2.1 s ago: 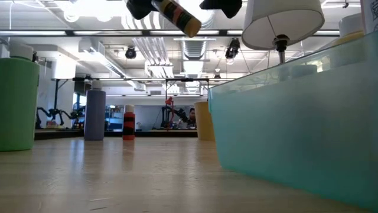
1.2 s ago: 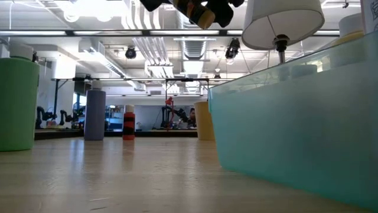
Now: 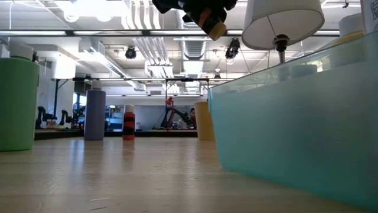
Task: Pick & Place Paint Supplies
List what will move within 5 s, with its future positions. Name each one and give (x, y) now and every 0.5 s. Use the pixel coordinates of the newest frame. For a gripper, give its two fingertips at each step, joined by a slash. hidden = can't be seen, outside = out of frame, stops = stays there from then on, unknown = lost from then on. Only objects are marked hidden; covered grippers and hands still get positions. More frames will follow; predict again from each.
small yellow paint bottle with black label: (205, 19) (205, 19) (214, 11) (223, 3) hidden hidden hidden hidden hidden hidden hidden
robot's left gripper: (189, 6)/outside (188, 5)/outside (187, 6)/outside (163, 22)/(164, 13) (177, 8)/outside (212, 6)/outside outside outside outside outside outside
robot's right gripper: (185, 10)/(185, 19) (186, 10)/(185, 18) (189, 12)/(188, 19) outside outside outside outside outside outside outside outside

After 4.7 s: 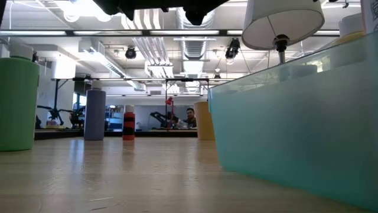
small yellow paint bottle with black label: hidden (218, 1) (210, 8) (200, 17) (197, 14) (199, 9) (200, 8) (205, 7) (213, 7) hidden (284, 2)
robot's left gripper: outside outside (198, 36)/(199, 28) (190, 43)/(191, 35) (192, 41)/(191, 33) (200, 26)/(199, 17) (200, 28)/(199, 20) (200, 29)/(199, 21) (175, 36)/(175, 25) (165, 27)/(167, 15) (169, 25)/(172, 13)
robot's right gripper: outside outside outside outside outside/(211, 0) outside outside outside outside outside outside

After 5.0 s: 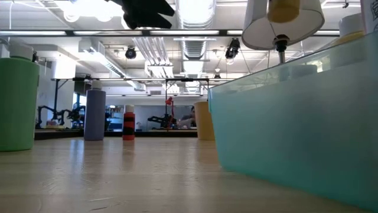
small yellow paint bottle with black label: (284, 2) (330, 2) (344, 22) (351, 53) (347, 59) (331, 47) (304, 36) (282, 64) (283, 89) (287, 107) (293, 115)
robot's right gripper: outside outside outside outside/(342, 14) (354, 11)/(337, 26) (328, 15)/(320, 29) (291, 13)/(289, 27) (273, 25)/(271, 38) (276, 51)/(272, 60) (280, 69)/(275, 76) (288, 79)/(282, 85)

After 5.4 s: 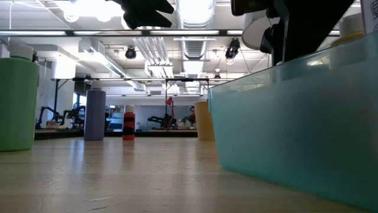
robot's left gripper: (169, 24)/(171, 10) (169, 24)/(171, 10) (169, 24)/(171, 10) (169, 24)/(171, 10) (169, 24)/(171, 10) (169, 24)/(171, 10) (160, 36)/(165, 28) (139, 55)/(147, 50) (130, 71)/(139, 69) (125, 90)/(132, 91) (125, 98)/(133, 98)
robot's right gripper: (291, 76)/(280, 88) (273, 28)/(260, 57) (239, 3)/(227, 29) outside outside outside (249, 21)/(248, 22) (243, 28)/(243, 32) (236, 29)/(237, 34) (234, 32)/(235, 38) (235, 35)/(236, 41)

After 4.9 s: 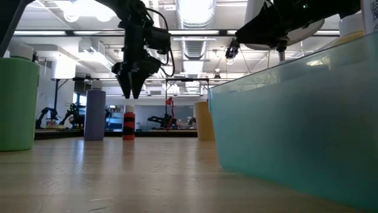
small red paint bottle with black label: (129, 123) (129, 123) (129, 123) (129, 123) (130, 121) (140, 104) (158, 67) (168, 38) (177, 38) (197, 32) (207, 26)
robot's left gripper: (126, 97)/(133, 98) (123, 107)/(131, 107) (124, 110)/(131, 109) (124, 111)/(129, 111) (125, 111)/(129, 111) (132, 95)/(136, 93) (150, 56)/(153, 50) (155, 27)/(157, 17) (164, 22)/(165, 12) (184, 21)/(184, 12) (194, 12)/(194, 3)
robot's right gripper: (235, 35)/(236, 41) (235, 35)/(236, 40) (235, 34)/(236, 40) (235, 35)/(235, 40) (235, 35)/(235, 39) (233, 28)/(233, 32) (235, 15)/(232, 24) outside/(219, 19) outside/(196, 24) (198, 2)/(195, 24) (197, 8)/(195, 28)

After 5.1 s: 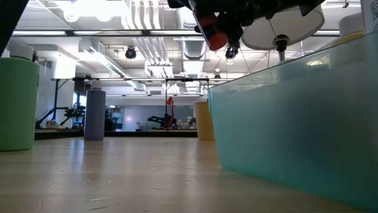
small red paint bottle with black label: (209, 25) (214, 25) (215, 25) (215, 25) (220, 20) (230, 6) (229, 1) (228, 1) (228, 1) (226, 1) (223, 1)
robot's left gripper: (194, 12)/(194, 3) (199, 10)/(199, 1) (199, 10)/(199, 1) (204, 10)/outside (180, 9)/outside (185, 15)/(191, 1) (186, 2)/outside (219, 1)/outside outside outside outside
robot's right gripper: (197, 9)/(195, 28) (196, 12)/(195, 24) (196, 13)/(195, 23) (196, 15)/(195, 23) (202, 8)/(201, 16) outside outside outside outside outside outside

